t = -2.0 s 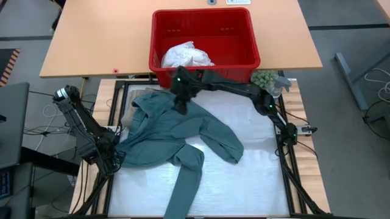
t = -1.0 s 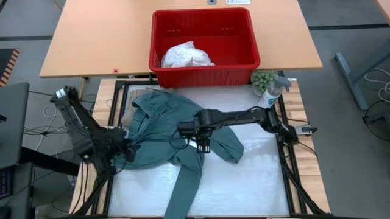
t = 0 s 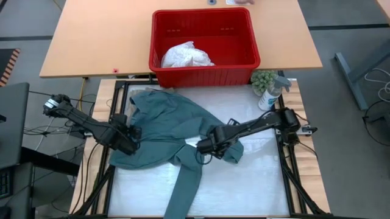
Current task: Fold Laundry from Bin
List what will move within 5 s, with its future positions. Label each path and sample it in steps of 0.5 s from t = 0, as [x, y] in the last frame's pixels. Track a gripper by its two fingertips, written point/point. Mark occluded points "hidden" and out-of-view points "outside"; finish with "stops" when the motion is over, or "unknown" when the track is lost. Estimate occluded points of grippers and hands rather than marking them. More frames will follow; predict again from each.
robot's left gripper: [121, 125]/[131, 126] [143, 128]/[151, 128] [129, 114]/[136, 113] [153, 113]/[154, 114] [138, 121]/[138, 121] [131, 111]/[131, 111] [148, 114]/[148, 114] [146, 123]/[146, 123] [148, 126]/[148, 126] [151, 128]/[151, 128] [151, 127]/[151, 127]
robot's right gripper: [225, 141]/[229, 132] [235, 151]/[240, 143] [238, 158]/[244, 150] [239, 158]/[244, 150] [238, 158]/[243, 150] [235, 160]/[240, 152] [239, 161]/[244, 154] [250, 151]/[250, 151] [241, 150]/[243, 147] [241, 157]/[248, 149] [249, 147]/[249, 147]

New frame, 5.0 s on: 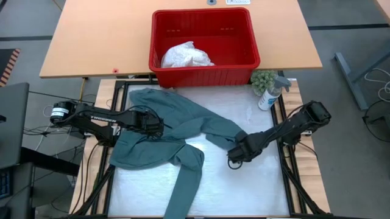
robot's left gripper: [151, 127]/[151, 127] [151, 128]/[151, 128] [151, 129]/[152, 129] [151, 130]/[151, 130] [152, 131]/[152, 131] [152, 133]/[152, 133] [152, 133]/[152, 133] [152, 133]/[152, 133] [152, 133]/[152, 133] [152, 134]/[152, 134] [150, 136]/[150, 136]
robot's right gripper: [249, 147]/[249, 147] [237, 117]/[237, 117] [227, 113]/[227, 113] [266, 159]/[267, 157] [246, 156]/[251, 147] [240, 144]/[243, 135] [242, 146]/[244, 137] [243, 148]/[243, 144] [244, 130]/[244, 129] [230, 164]/[230, 163] [244, 176]/[245, 172]

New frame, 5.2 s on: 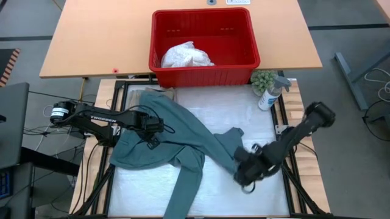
teal trousers: [178, 145] [178, 145] [178, 145] [178, 145] [179, 145] [183, 147] [187, 150] stops
robot's right gripper: [240, 169]/[243, 164] [235, 129]/[240, 126] [230, 129]/[235, 127] [230, 135]/[230, 135] [251, 123]/[251, 123] [272, 162]/[272, 162] [310, 182]/[314, 181] [310, 184]/[316, 178] [273, 169]/[280, 165] [274, 161]/[281, 160] [280, 165]/[286, 165]

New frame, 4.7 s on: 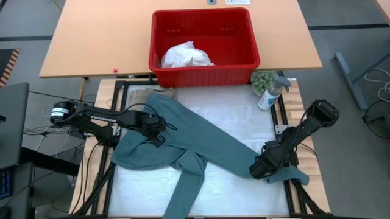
robot's right gripper: [275, 163]/[283, 162] [281, 165]/[282, 165] [257, 162]/[257, 162] [297, 194]/[297, 193] [290, 189]/[300, 183] [263, 160]/[273, 157] [266, 162]/[276, 161] [268, 163]/[272, 163] [267, 163]/[267, 163] [238, 136]/[238, 136] [242, 185]/[242, 185]

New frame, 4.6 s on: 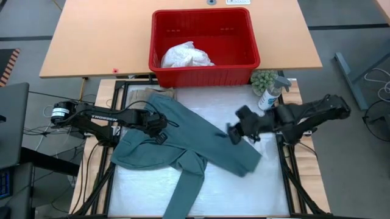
teal trousers: [182, 148] [183, 149] [184, 151] [185, 152] [182, 152] [180, 152] [183, 153] [188, 155] [193, 157] stops
robot's left gripper: [160, 131]/[160, 131] [160, 131]/[160, 131] [154, 133]/[154, 133] [135, 136]/[135, 136] [129, 141]/[129, 141] [130, 144]/[130, 144] [132, 144]/[132, 144] [135, 148]/[135, 148] [151, 145]/[151, 145] [149, 161]/[149, 161] [148, 165]/[148, 165]
robot's right gripper: [229, 131]/[229, 131] [256, 194]/[256, 194] [287, 177]/[287, 177] [280, 176]/[281, 176] [259, 148]/[260, 147] [253, 135]/[253, 135] [298, 180]/[298, 180] [299, 196]/[300, 192] [263, 186]/[268, 180] [209, 191]/[209, 181] [192, 207]/[188, 198]

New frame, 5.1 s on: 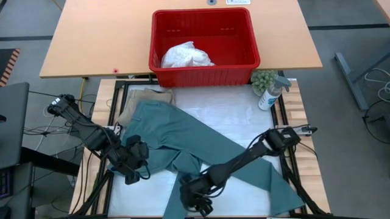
teal trousers: [194, 157] [196, 157] [197, 158] [199, 158] [200, 156] [202, 158] [203, 162] [202, 162] [202, 162] [201, 163] [200, 164]
robot's left gripper: [148, 165]/[148, 165] [149, 164]/[149, 164] [149, 164]/[149, 164] [148, 164]/[148, 164] [144, 170]/[144, 170] [144, 178]/[144, 179] [146, 185]/[146, 191] [132, 185]/[131, 193] [134, 179]/[132, 190] [125, 176]/[125, 184] [122, 194]/[122, 194]
robot's right gripper: [190, 208]/[185, 200] [186, 204]/[181, 197] [188, 207]/[188, 207] [232, 195]/[232, 194] [230, 156]/[230, 156] [254, 213]/[254, 213] [255, 216]/[255, 213] [250, 218]/[250, 207] [247, 217]/[247, 204] stops

